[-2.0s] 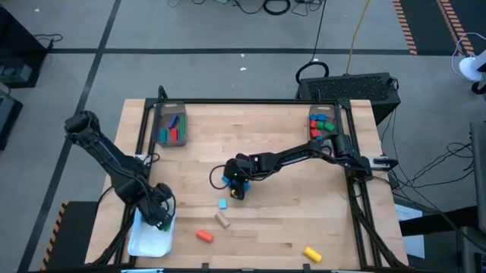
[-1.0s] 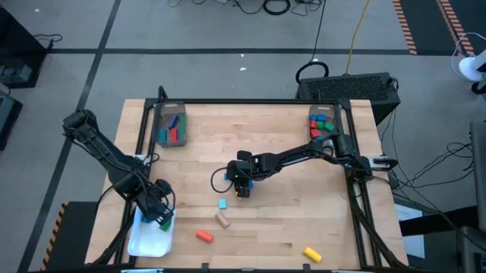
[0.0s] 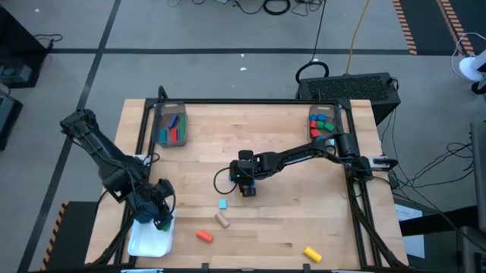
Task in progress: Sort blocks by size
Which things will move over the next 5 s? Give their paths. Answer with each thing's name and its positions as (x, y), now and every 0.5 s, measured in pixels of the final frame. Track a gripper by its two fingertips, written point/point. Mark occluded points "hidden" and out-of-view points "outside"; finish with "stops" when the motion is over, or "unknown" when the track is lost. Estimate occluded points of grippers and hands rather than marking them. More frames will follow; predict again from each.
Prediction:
long blue block: (237, 178) (234, 173) (227, 186) (227, 196) (226, 198) (226, 198) (222, 189) (203, 163) hidden hidden hidden
robot's left gripper: (169, 212)/(172, 216) (188, 187)/(189, 192) (199, 181)/(201, 190) (217, 187)/(215, 199) (225, 191)/(223, 203) (227, 199)/(225, 204) (226, 192)/(226, 196) (207, 162)/(208, 167) (181, 132)/(184, 135) (171, 124)/(174, 127) (174, 119)/(179, 123)
robot's right gripper: (240, 178)/(240, 174) (236, 174)/(236, 170) (229, 189)/(228, 184) (230, 199)/(228, 195) (230, 200)/(227, 196) (228, 200)/(225, 196) (228, 198)/(224, 193) (236, 184)/(233, 175) (243, 182)/(241, 173) (246, 185)/(243, 176) (249, 186)/(247, 177)

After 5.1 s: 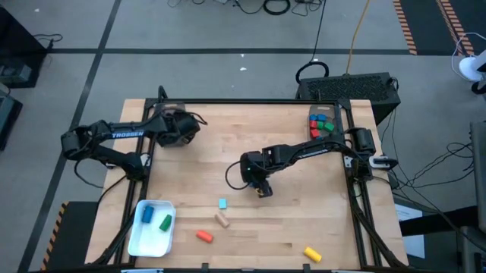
long blue block: hidden hidden hidden hidden hidden (237, 158) (232, 151) (230, 148) (229, 147) (227, 146) (227, 142)
robot's left gripper: (173, 118)/(179, 123) (179, 123)/(186, 131) (197, 131)/(203, 139) (209, 142)/(214, 151) (215, 147)/(221, 154) (222, 147)/(229, 153) (223, 145)/(230, 150) stops
robot's right gripper: (251, 186)/(249, 177) (254, 183)/(251, 175) (257, 184)/(253, 177) (255, 182)/(254, 178) (246, 169)/(245, 165) (237, 154)/(238, 150) (234, 148)/(234, 145) (231, 149)/(231, 145) stops

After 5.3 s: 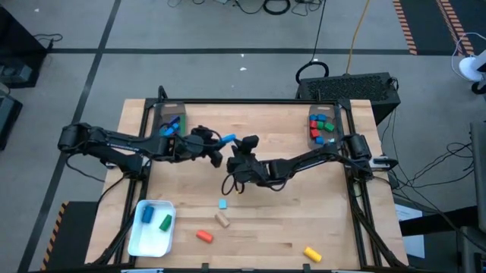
long blue block: (226, 140) (207, 137) (188, 134) (172, 131) (172, 133) (172, 136) hidden hidden hidden hidden (171, 135)
robot's left gripper: (224, 142)/(225, 144) (204, 135)/(206, 136) (170, 130)/(172, 131) (164, 130)/(172, 132) (170, 132)/(179, 136) (173, 135)/(182, 139) (174, 134)/(184, 138) (174, 134)/(183, 138) (186, 134)/(195, 140) (197, 138)/(205, 144) (210, 145)/(217, 152)
robot's right gripper: (233, 144)/(234, 139) (240, 154)/(242, 145) (249, 173)/(249, 164) (243, 191)/(242, 182) (228, 205)/(225, 194) (224, 210)/(221, 193) (222, 207)/(220, 196) (226, 201)/(225, 194) (250, 185)/(249, 178) (278, 163)/(279, 156) (308, 138)/(312, 133)

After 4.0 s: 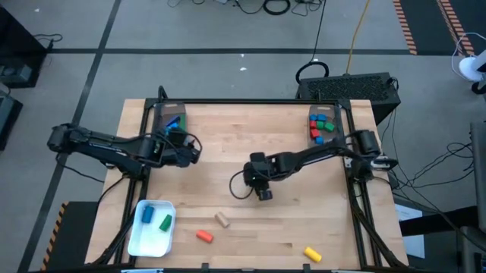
robot's left gripper: (186, 134)/(195, 140) (197, 138)/(205, 144) (210, 145)/(217, 152) (212, 149)/(219, 157) (213, 150)/(219, 158) (213, 150)/(220, 158) (213, 152)/(220, 159) (213, 147)/(220, 154) (221, 145)/(227, 153) (224, 145)/(230, 154) (225, 147)/(231, 156)
robot's right gripper: (250, 185)/(249, 178) (278, 163)/(279, 156) (308, 138)/(312, 133) (318, 127)/(324, 122) (317, 129)/(325, 123) (306, 138)/(312, 130) (301, 172)/(303, 164) (294, 212)/(296, 204) (292, 230)/(295, 221) (298, 246)/(302, 236) (309, 261)/(314, 251)

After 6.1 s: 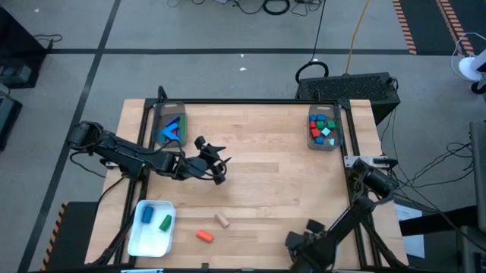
yellow cylinder: hidden (265, 204) (255, 192) (241, 178) (234, 173) (232, 171) (232, 170) (232, 169) (231, 169) (220, 159) (201, 164)
robot's left gripper: (226, 147)/(231, 157) (225, 155)/(230, 165) (220, 162)/(226, 173) (221, 164)/(227, 174) (224, 165)/(229, 174) (225, 166)/(230, 176) (223, 161)/(231, 175) (229, 159)/(236, 172) (233, 164)/(236, 171) (225, 156)/(229, 162) (198, 148)/(202, 154)
robot's right gripper: (302, 248)/(304, 242) (274, 216)/(275, 211) (253, 193)/(254, 188) (237, 177)/(238, 172) (230, 175)/(231, 169) (231, 168)/(232, 162) (231, 168)/(232, 163) (232, 168)/(233, 163) (231, 168)/(232, 163) (235, 172)/(237, 161) (251, 172)/(254, 161)

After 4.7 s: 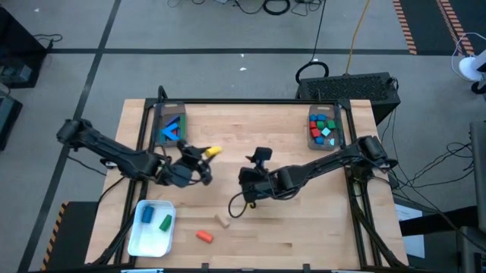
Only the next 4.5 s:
yellow cylinder: (213, 152) (194, 172) (166, 201) hidden (154, 220) stops
plain wooden cylinder: (222, 220) (222, 220) (222, 220) (222, 220) (222, 220) (222, 220) (222, 220) (223, 221) (211, 196) (204, 186)
robot's left gripper: (213, 148)/(217, 154) (194, 168)/(197, 173) (163, 202)/(165, 207) (153, 209)/(155, 216) (151, 209)/(154, 218) (151, 211)/(154, 220) (161, 213)/(163, 223) (174, 208)/(174, 219) (188, 193)/(191, 204) (197, 180)/(201, 189)
robot's right gripper: (242, 170)/(245, 158) (255, 174)/(258, 163) (247, 200)/(248, 189) (239, 214)/(235, 201) (234, 228)/(224, 210) (226, 228)/(215, 212) (225, 227)/(216, 215) (225, 228)/(217, 217) (213, 206)/(208, 193) (203, 191)/(201, 177)

